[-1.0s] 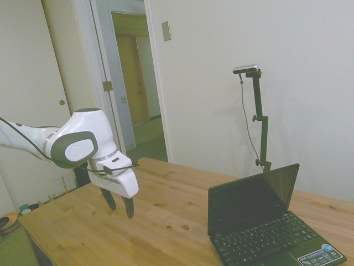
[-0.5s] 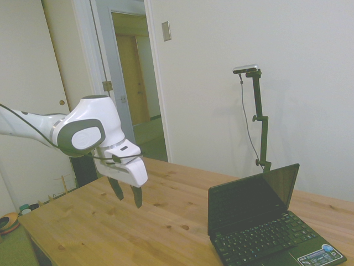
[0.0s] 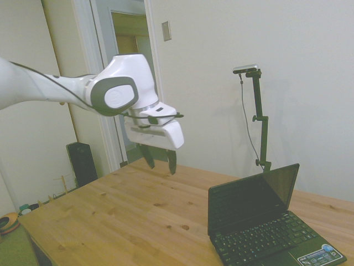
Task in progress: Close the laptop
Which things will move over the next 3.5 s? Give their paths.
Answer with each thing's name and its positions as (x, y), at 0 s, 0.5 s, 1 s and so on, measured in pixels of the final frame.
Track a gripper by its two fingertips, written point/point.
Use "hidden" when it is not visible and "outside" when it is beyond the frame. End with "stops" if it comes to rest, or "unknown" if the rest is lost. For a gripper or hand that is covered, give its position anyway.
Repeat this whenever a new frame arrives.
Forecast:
black laptop: (267, 224) (267, 224) (267, 224) (267, 224) (267, 224) (267, 224) (269, 228) (274, 241)
gripper: (169, 174)/(150, 168) (209, 159)/(187, 157) (240, 167)/(213, 172) (238, 175)/(212, 181) (234, 173)/(217, 177) (238, 175)/(229, 176) (241, 183)/(241, 183) (273, 227)/(273, 227)

